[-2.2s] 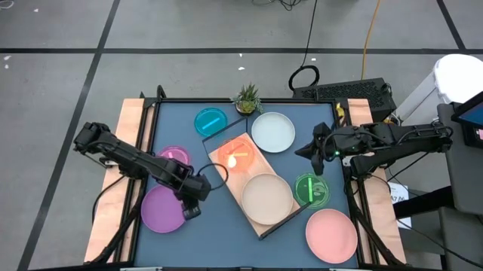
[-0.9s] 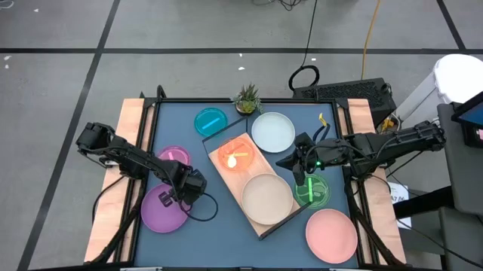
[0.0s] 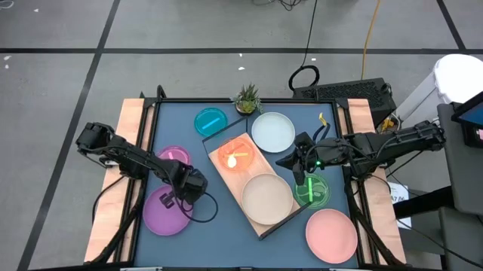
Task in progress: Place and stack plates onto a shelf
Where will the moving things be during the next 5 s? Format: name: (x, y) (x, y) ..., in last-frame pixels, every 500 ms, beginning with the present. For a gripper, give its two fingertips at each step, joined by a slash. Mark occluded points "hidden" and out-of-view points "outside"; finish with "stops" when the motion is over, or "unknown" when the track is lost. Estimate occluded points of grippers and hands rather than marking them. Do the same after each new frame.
purple plate: (165, 211) (169, 212) (182, 214) (186, 216) (197, 217) (210, 218) (230, 197) (250, 175) (260, 168) (262, 175) (265, 180)
robot's left gripper: (187, 194)/(186, 195) (186, 192)/(186, 192) (194, 191)/(194, 191) (194, 191)/(194, 191) (200, 194)/(200, 194) (211, 189)/(211, 189) (224, 172)/(224, 172) (231, 158)/(231, 158) (238, 163)/(238, 163) (239, 175)/(239, 175) (243, 180)/(243, 180)
robot's right gripper: (276, 161)/(276, 161) (276, 161)/(276, 161) (277, 159)/(277, 159) (284, 160)/(284, 160) (306, 168)/(306, 168) (316, 167)/(317, 166) (321, 176)/(323, 174) (319, 178)/(321, 176) (320, 177)/(321, 175) (320, 171)/(321, 170) (319, 168)/(320, 167)

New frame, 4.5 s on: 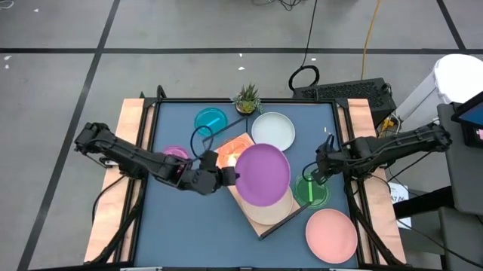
purple plate: (262, 175) (265, 180) (267, 185) (267, 189) (267, 193) (266, 196) stops
robot's left gripper: (239, 175)/(239, 175) (243, 180)/(243, 180) (245, 187)/(245, 187) (244, 191)/(245, 191) (243, 193)/(244, 193) (243, 193)/(244, 193) (243, 195)/(244, 195) (242, 193)/(246, 194) (243, 195)/(248, 195) (242, 192)/(247, 193) (243, 192)/(244, 193)
robot's right gripper: (320, 171)/(321, 170) (319, 168)/(320, 167) (319, 168)/(320, 167) (319, 167)/(320, 166) (318, 165)/(320, 164) (318, 164)/(320, 163) (318, 164)/(320, 163) (318, 165)/(320, 163) (318, 165)/(320, 164) (303, 181)/(304, 181) (292, 185)/(292, 185)

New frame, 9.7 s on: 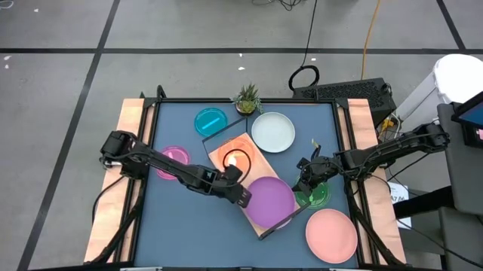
robot's left gripper: (245, 189)/(246, 190) (248, 190)/(249, 191) (249, 191)/(249, 191) (248, 187)/(249, 188) (238, 195)/(239, 196) (239, 195)/(239, 196) (239, 194)/(239, 195) (242, 198)/(242, 199) (241, 203)/(241, 203) (241, 202)/(242, 203) (246, 206)/(247, 207)
robot's right gripper: (291, 190)/(291, 190) (291, 190)/(291, 190) (291, 190)/(291, 190) (293, 190)/(293, 190) (294, 186)/(294, 186) (291, 189)/(291, 189) (291, 189)/(291, 189) (293, 193)/(293, 193) (292, 192)/(292, 192) (291, 190)/(291, 190) (295, 200)/(295, 200)

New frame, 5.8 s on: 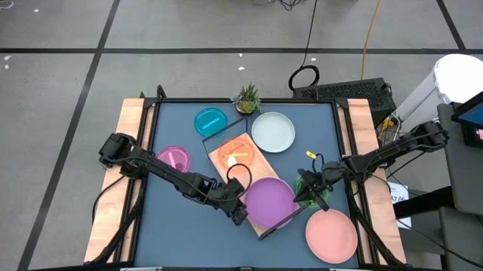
robot's left gripper: (245, 206)/(246, 207) (246, 208)/(247, 208) (246, 205)/(247, 206) (249, 192)/(250, 192) (244, 169)/(245, 170) (241, 147)/(242, 148) (244, 147)/(245, 148) (240, 152)/(240, 153) (241, 157)/(241, 158) (241, 162)/(241, 163) (241, 165)/(241, 166)
robot's right gripper: (294, 201)/(294, 201) (295, 200)/(295, 200) (295, 199)/(295, 199) (298, 193)/(298, 193) (298, 180)/(298, 180) (294, 165)/(294, 165) stops

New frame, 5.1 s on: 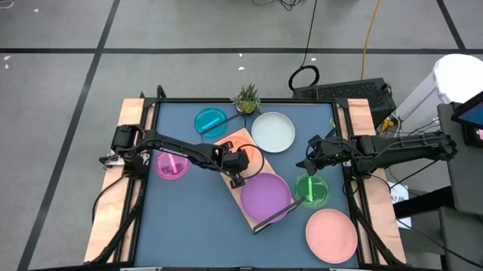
green translucent plate: (311, 191) (311, 191) (311, 191) (311, 191) (310, 192) (310, 192) (308, 190) (306, 184) (303, 179) (301, 171) (300, 167)
robot's right gripper: (296, 165)/(296, 165) (306, 168)/(306, 168) (311, 173)/(311, 173) (315, 174)/(319, 170) (318, 177)/(322, 173) (318, 180)/(322, 177) (320, 179)/(320, 179) (321, 175)/(321, 175) (319, 167)/(319, 167) (317, 160)/(317, 160) (316, 153)/(316, 153)

